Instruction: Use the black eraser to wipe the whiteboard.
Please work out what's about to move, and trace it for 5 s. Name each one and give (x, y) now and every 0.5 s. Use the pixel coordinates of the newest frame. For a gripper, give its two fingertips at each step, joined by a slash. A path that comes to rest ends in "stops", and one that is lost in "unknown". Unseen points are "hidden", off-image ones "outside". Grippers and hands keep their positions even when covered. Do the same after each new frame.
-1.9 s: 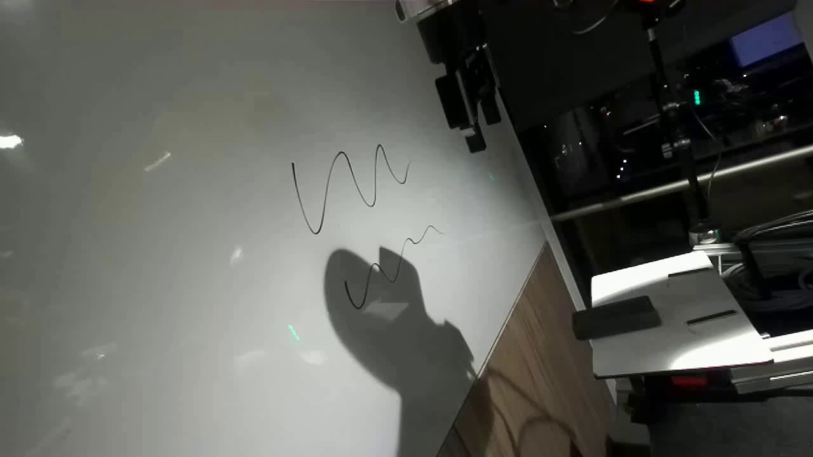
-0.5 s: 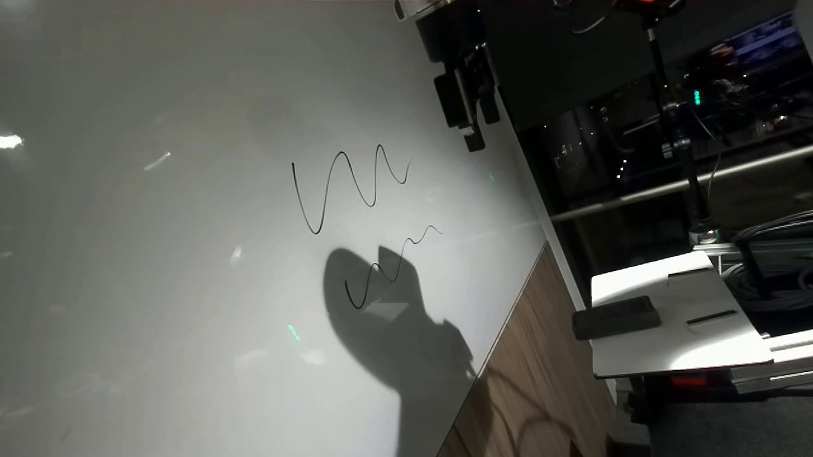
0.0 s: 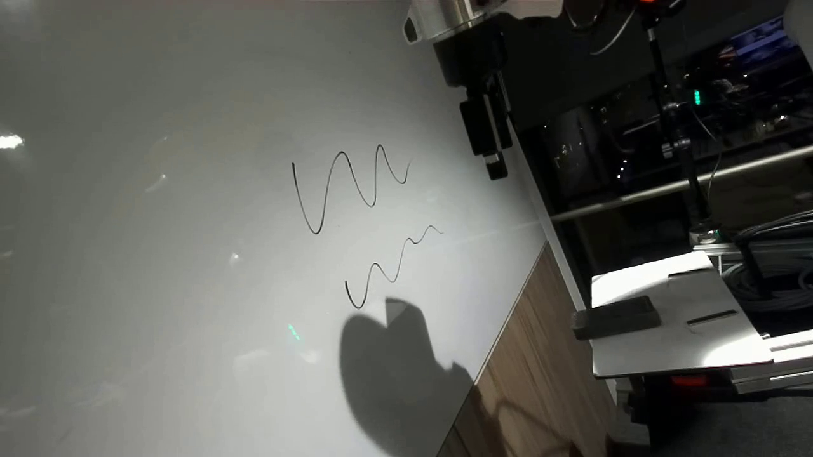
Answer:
black eraser: (616, 317) (616, 317) (616, 317) (616, 317) (616, 317) (616, 317) (616, 318) (616, 318) (616, 318) (584, 299) (530, 267)
gripper: (504, 148)/(499, 175) (548, 199)/(550, 227) (561, 231)/(562, 259) (587, 262)/(591, 293) (600, 280)/(605, 312) (604, 287)/(610, 318) (608, 292)/(614, 324) (613, 294)/(620, 325) (618, 305)/(624, 327) (606, 309)/(612, 328) (535, 257)/(540, 276)

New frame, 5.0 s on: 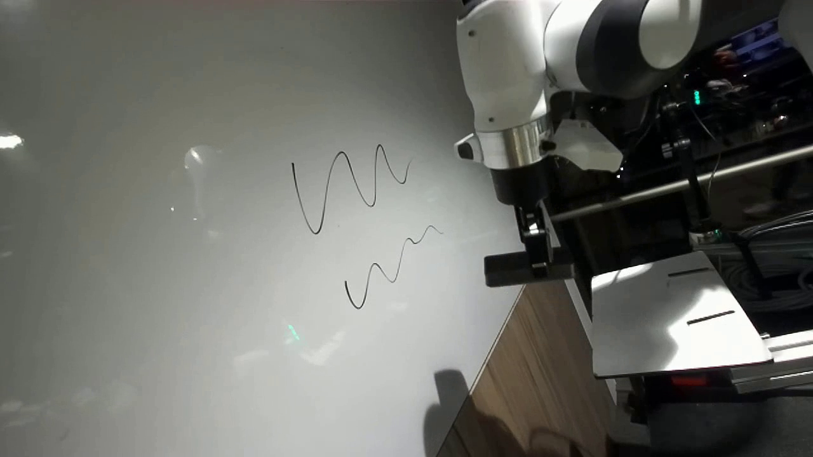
black eraser: (530, 267) (446, 239) (362, 212) (283, 187) (290, 190) (330, 173) (383, 151) (398, 154) (413, 157) (393, 167) (363, 192)
gripper: (535, 257)/(540, 276) (437, 183)/(435, 201) (350, 150)/(342, 166) (301, 180)/(290, 200) (305, 190)/(295, 209) (342, 172)/(335, 190) (404, 143)/(397, 157) (426, 142)/(420, 155) (423, 157)/(416, 170) (404, 165)/(396, 179) (375, 189)/(367, 206)

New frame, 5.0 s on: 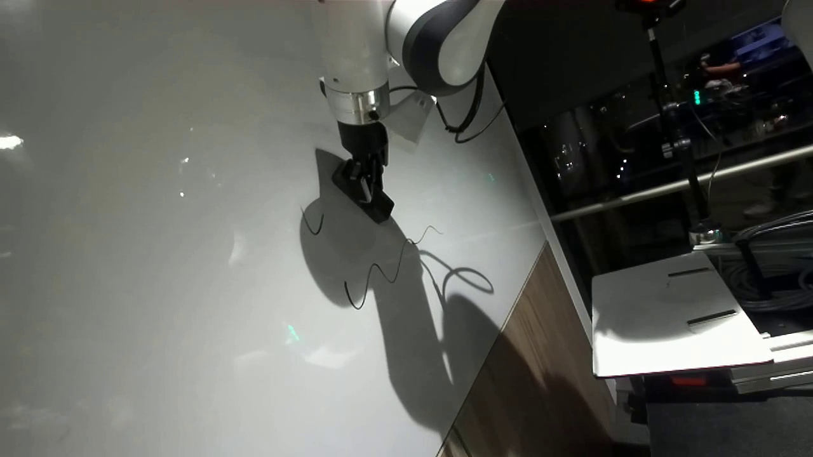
black eraser: (363, 192) (330, 211) (310, 230) (332, 278) (368, 289) (397, 249) (426, 210) (439, 203) (442, 227) (446, 212) (445, 203)
gripper: (375, 189)/(367, 206) (346, 205)/(337, 224) (324, 224)/(313, 245) (339, 265)/(330, 288) (375, 308)/(371, 332) (396, 260)/(395, 280) (434, 206)/(431, 223) (450, 192)/(446, 207) (450, 231)/(445, 247) (451, 212)/(447, 227) (455, 192)/(451, 207)

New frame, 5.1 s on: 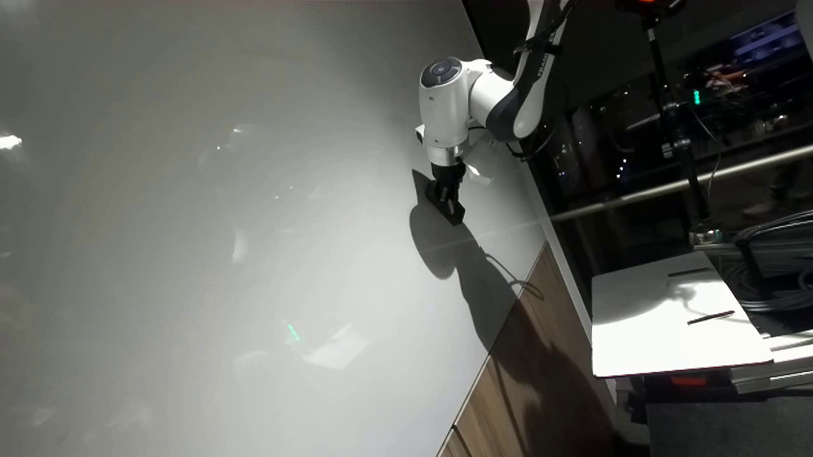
black eraser: (445, 203) (431, 240) (453, 268) (544, 277) (564, 232) (604, 259) (621, 274) (622, 295) (622, 306) stops
gripper: (452, 199)/(448, 214) (438, 236)/(434, 253) (457, 270)/(455, 289) (554, 265)/(558, 287) (572, 223)/(577, 240) (620, 253)/(628, 270) (626, 264)/(634, 281) (617, 255)/(628, 283) (595, 266)/(602, 295) (587, 257)/(595, 292) (567, 228)/(568, 262)

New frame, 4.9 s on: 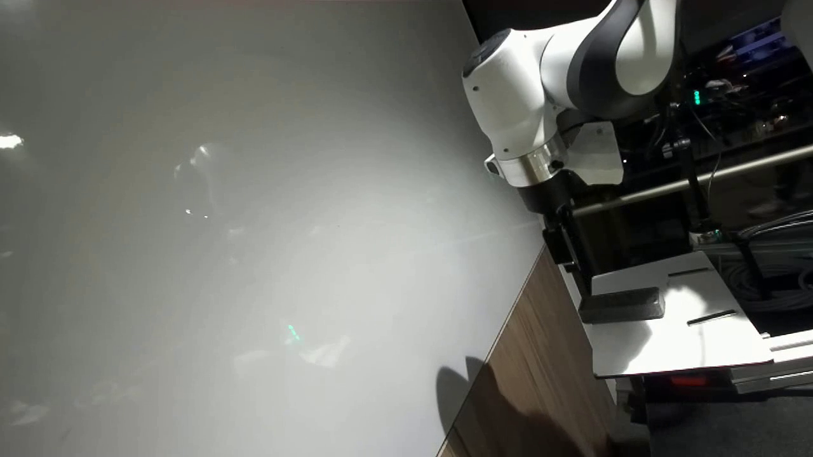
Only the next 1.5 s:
gripper: (570, 234)/(572, 269) (555, 178)/(555, 208) (562, 156)/(564, 186) (562, 157)/(564, 186)

